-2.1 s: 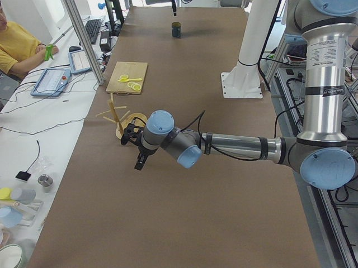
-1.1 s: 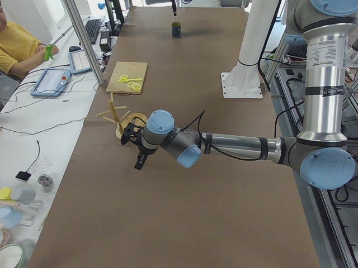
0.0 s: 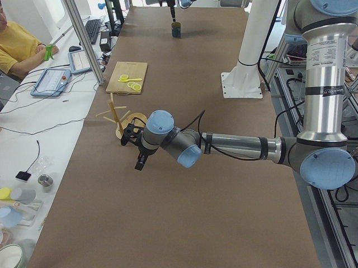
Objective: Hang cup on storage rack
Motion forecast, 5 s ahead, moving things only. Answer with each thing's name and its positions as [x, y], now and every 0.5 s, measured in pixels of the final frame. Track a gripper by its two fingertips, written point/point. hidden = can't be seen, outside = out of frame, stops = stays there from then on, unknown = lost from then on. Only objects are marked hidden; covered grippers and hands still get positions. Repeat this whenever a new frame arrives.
dark blue mug: [176, 30] [176, 30] [175, 31] [173, 36] [168, 46] [168, 59] [172, 73] [174, 79] [175, 80] [176, 81] hidden
robot's left gripper: [138, 166]/[145, 149] [139, 169]/[146, 151] [140, 169]/[146, 152] [140, 169]/[146, 152] [140, 169]/[147, 152] [141, 171]/[148, 154] [141, 168]/[148, 151] [142, 167]/[149, 150] [146, 159]/[153, 143] [158, 131]/[166, 117] [165, 104]/[174, 92]
robot's right gripper: [175, 22]/[174, 17] [176, 26]/[175, 22] [175, 27]/[175, 25] [170, 27]/[170, 27] [164, 38]/[164, 38] [167, 58]/[167, 58] [170, 71]/[170, 71] [174, 76]/[174, 76] [175, 78]/[173, 74] [166, 63]/[163, 58] [163, 47]/[161, 43]

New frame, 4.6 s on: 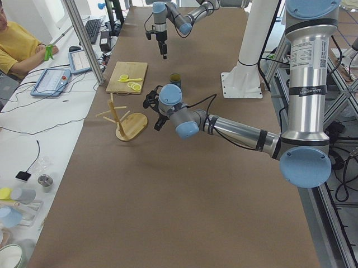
dark blue mug: [176, 82] hidden hidden [176, 83] [176, 83] [176, 83] [175, 82] [174, 78] [162, 73] [143, 73] [130, 78]
robot's left gripper: [159, 126]/[168, 113] [166, 101]/[175, 90] [172, 94]/[181, 85] [177, 92]/[186, 84] [175, 92]/[184, 85] [175, 94]/[183, 88] [177, 94]/[181, 90] [178, 90]/[180, 88] [171, 82]/[172, 80] [151, 77]/[151, 74] [138, 78]/[136, 75]
robot's right gripper: [165, 59]/[162, 55] [164, 45]/[161, 41] [164, 35]/[162, 31] [164, 30]/[162, 25] [164, 28]/[162, 24] [165, 27]/[162, 23] [165, 27]/[162, 22] [165, 27]/[162, 22] [165, 26]/[163, 21] [165, 21]/[164, 17] [166, 13]/[166, 10]

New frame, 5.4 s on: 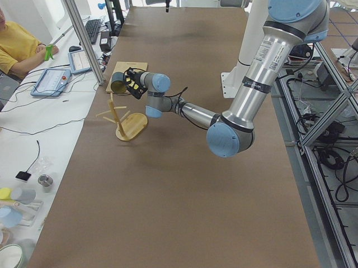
dark blue mug: [119, 83] [117, 86] [115, 89] [114, 93] [114, 94] [114, 96] [115, 98] stops
robot's left gripper: [131, 78]/[128, 75] [125, 77]/[123, 75] [123, 79]/[120, 78] [123, 85]/[121, 83] [124, 87]/[121, 86] [124, 88]/[121, 87] [124, 90]/[122, 89] [125, 91]/[121, 89] [128, 92]/[120, 88] [137, 100]/[126, 91] [135, 127]/[131, 110]

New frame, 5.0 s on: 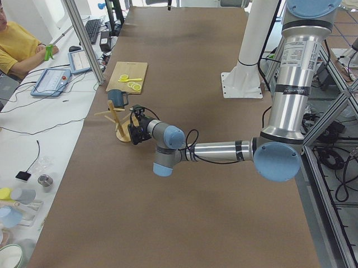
robot's left gripper: [135, 126]/[131, 110] [119, 165]/[124, 146] [122, 191]/[130, 173] [139, 191]/[144, 172] [154, 195]/[158, 175] [150, 189]/[155, 170] [148, 185]/[153, 166] [147, 184]/[152, 164] [148, 185]/[152, 165] [149, 186]/[153, 167] [149, 188]/[153, 168]
robot's right gripper: [169, 10]/[168, 7] [167, 8]/[167, 4] [167, 5]/[167, 0] [169, 4]/outside [171, 4]/outside stops

